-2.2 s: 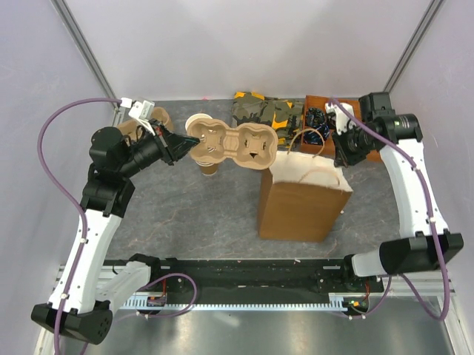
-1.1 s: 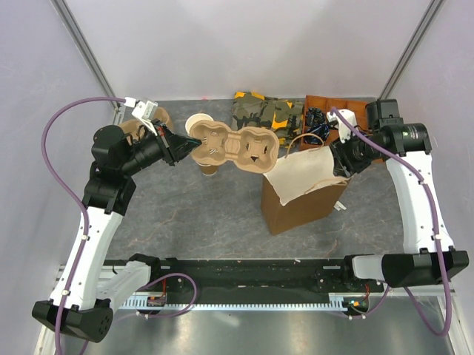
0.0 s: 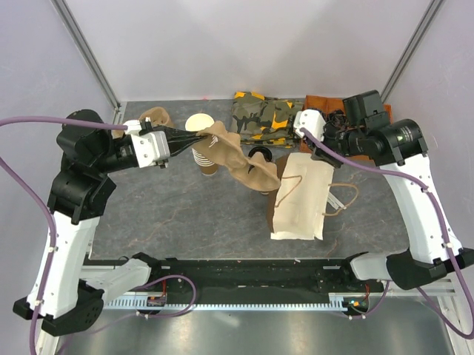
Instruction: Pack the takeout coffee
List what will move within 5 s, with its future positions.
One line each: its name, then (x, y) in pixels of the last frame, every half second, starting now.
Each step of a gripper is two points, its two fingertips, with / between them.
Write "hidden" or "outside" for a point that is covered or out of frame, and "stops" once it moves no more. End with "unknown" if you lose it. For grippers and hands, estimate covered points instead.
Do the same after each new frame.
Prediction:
brown pulp cup carrier: (237, 157) (245, 146) (248, 137) (229, 138) (184, 167) (196, 174) (217, 167) (240, 171) (266, 182) (285, 188) (289, 188)
brown paper bag: (299, 196) (294, 195) (292, 197) (294, 202) (295, 202) (295, 202) (295, 202) (293, 199) (288, 195) stops
coffee cup with black lid: (261, 180) (245, 181) (236, 179) (236, 179) (236, 179) hidden hidden hidden hidden hidden hidden
robot's left gripper: (207, 134)/(207, 134) (217, 122)/(217, 122) (227, 108)/(227, 108) (206, 111)/(206, 111) (153, 158)/(153, 158) (156, 173)/(156, 173) (175, 143)/(175, 143) (236, 135)/(236, 135) (271, 152)/(271, 152) (284, 177)/(284, 177) (292, 178)/(292, 178)
robot's right gripper: (312, 157)/(312, 157) (308, 158)/(308, 158) (311, 165)/(311, 165) (322, 157)/(333, 142) (311, 136)/(329, 117) (296, 140)/(312, 123) (319, 168)/(335, 150) (321, 168)/(321, 168) (315, 162)/(315, 162) stops

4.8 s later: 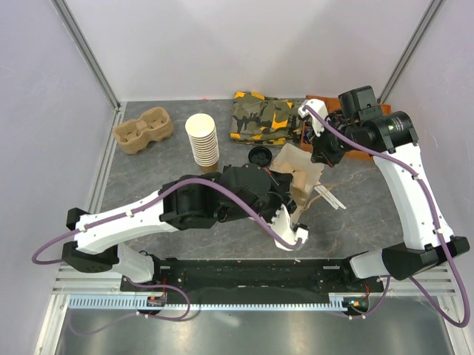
brown pulp cup carrier: (289, 188) (290, 189) (284, 197) (275, 203) (271, 206) (273, 207) (279, 209) (295, 205) stops
brown paper bag: (286, 194) (287, 194) (284, 197) (279, 197) (275, 199) (273, 205) (278, 208) (298, 197) stops
robot's left gripper: (292, 178)/(292, 178) (292, 176)/(292, 176) (286, 189)/(286, 189) (280, 194)/(280, 194) (278, 195)/(278, 195) (284, 186)/(275, 199) (301, 161)/(286, 192) (245, 140)/(243, 173) (234, 164)/(237, 191) (212, 179)/(231, 190) (215, 169)/(232, 176)
robot's right gripper: (312, 159)/(312, 159) (313, 162)/(313, 162) (310, 163)/(310, 163) (309, 163)/(309, 163) (307, 167)/(307, 167) (305, 171)/(305, 171) (309, 176)/(309, 176) (329, 161)/(329, 161) (326, 156)/(339, 137) (324, 149)/(341, 129) (323, 143)/(341, 124)

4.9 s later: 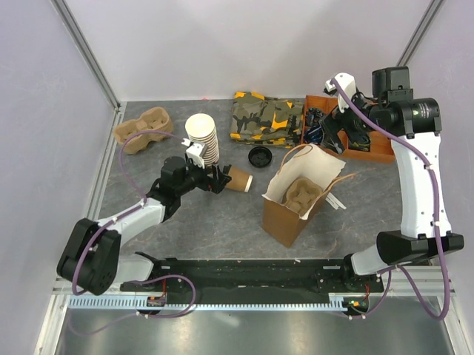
coffee cup with black lid: (236, 179) (236, 179) (236, 179) (238, 179) (237, 177) (223, 176) (214, 188) (218, 199) (220, 197) stops
robot's left gripper: (213, 169)/(230, 177) (218, 172)/(233, 178) (220, 175)/(232, 180) (223, 177)/(229, 179) (222, 176)/(226, 177) (206, 175)/(210, 178) (202, 187)/(203, 191) (213, 204)/(213, 208) (211, 198)/(210, 213) (206, 184)/(214, 206) (195, 182)/(213, 200)
robot's right gripper: (323, 144)/(341, 124) (323, 143)/(342, 124) (323, 143)/(342, 124) (324, 143)/(342, 124) (324, 144)/(342, 125) (323, 144)/(342, 125) (321, 137)/(340, 119) (322, 138)/(343, 120) (323, 140)/(343, 121) (322, 158)/(333, 145) (323, 158)/(323, 158)

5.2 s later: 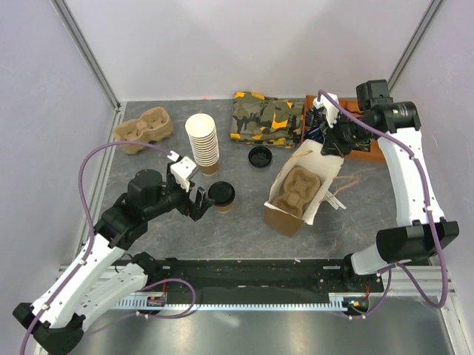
brown pulp cup carrier: (293, 198) (284, 201) (282, 204) (282, 205) (283, 205) (283, 206) (283, 207) (283, 207) (282, 207) (280, 209) (279, 210)
brown paper bag: (301, 190) (292, 198) (291, 201) (290, 201) (289, 201) (288, 201) stops
coffee cup with black lid: (221, 196) (221, 196) (221, 196) (221, 196) (221, 196) (221, 196) (222, 196) (223, 193) (227, 179) (248, 181) (268, 184)
robot's left gripper: (196, 184)/(214, 200) (203, 185)/(218, 206) (210, 185)/(221, 208) (217, 182)/(227, 204) (217, 179)/(229, 200) (219, 180)/(230, 199) (218, 182)/(229, 201) (219, 183)/(228, 199) (217, 155)/(228, 174) (221, 115)/(232, 142) (266, 144)/(263, 179)
robot's right gripper: (322, 152)/(322, 152) (310, 163)/(310, 163) (306, 165)/(306, 165) (307, 165)/(307, 165) (307, 165)/(307, 165) (308, 165)/(308, 165) (308, 165)/(308, 165) (307, 165)/(307, 165) (306, 165)/(306, 165) (303, 166)/(303, 166) (299, 165)/(299, 165)

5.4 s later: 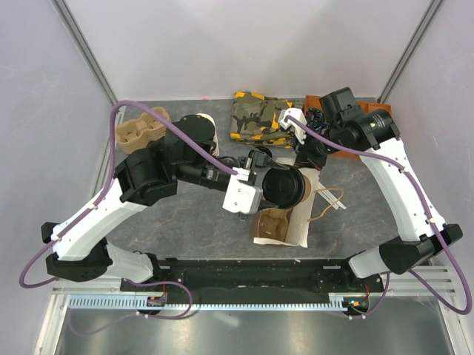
brown pulp cup carrier: (278, 212) (276, 212) (275, 214) (274, 218) (270, 222) (268, 223) (265, 224) (264, 227) (263, 229) stops
brown paper bag: (285, 204) (281, 205) (281, 206) (280, 209) (273, 213) (270, 214) (268, 215) (267, 219) stops
coffee cup with black lid: (287, 186) (289, 182) (287, 188) (282, 194) (283, 200) (283, 204) (282, 207) (282, 210) (278, 214) hidden hidden
robot's left gripper: (289, 172)/(279, 204) (290, 165)/(281, 199) (290, 174)/(282, 202) (285, 190)/(275, 214) (287, 193)/(277, 216) (292, 194)/(281, 217) (286, 201)/(276, 222) (288, 202)/(278, 222) (278, 204)/(272, 225) (275, 204)/(271, 226) (274, 205)/(272, 226)
robot's right gripper: (295, 165)/(295, 165) (295, 167)/(295, 167) (293, 168)/(293, 168) (292, 171)/(292, 171) (292, 179)/(292, 179) (290, 178)/(290, 178) (289, 181)/(289, 181) (288, 187)/(288, 187) (293, 194)/(293, 194) (291, 197)/(291, 197) (291, 198)/(291, 198)

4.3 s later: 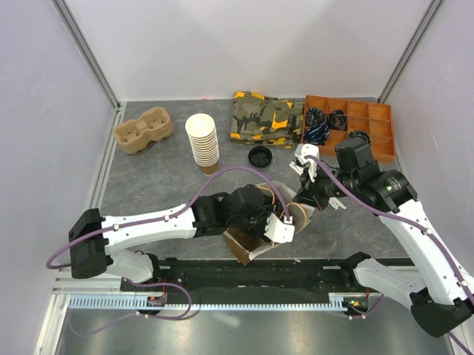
robot's left gripper: (276, 204)/(271, 225) (274, 204)/(272, 225) (275, 204)/(274, 225) (277, 202)/(276, 222) (273, 199)/(272, 224) (270, 198)/(269, 225) (269, 196)/(268, 224) (268, 191)/(268, 220) (261, 182)/(263, 214) (258, 175)/(262, 208) (255, 165)/(262, 201)
robot's right gripper: (293, 199)/(293, 199) (291, 197)/(291, 197) (291, 197)/(291, 197) (290, 197)/(290, 197) (290, 196)/(290, 196) (290, 196)/(290, 196) (289, 196)/(289, 196) (289, 196)/(289, 196) (289, 195)/(289, 195) (291, 193)/(291, 193) (292, 196)/(295, 190)

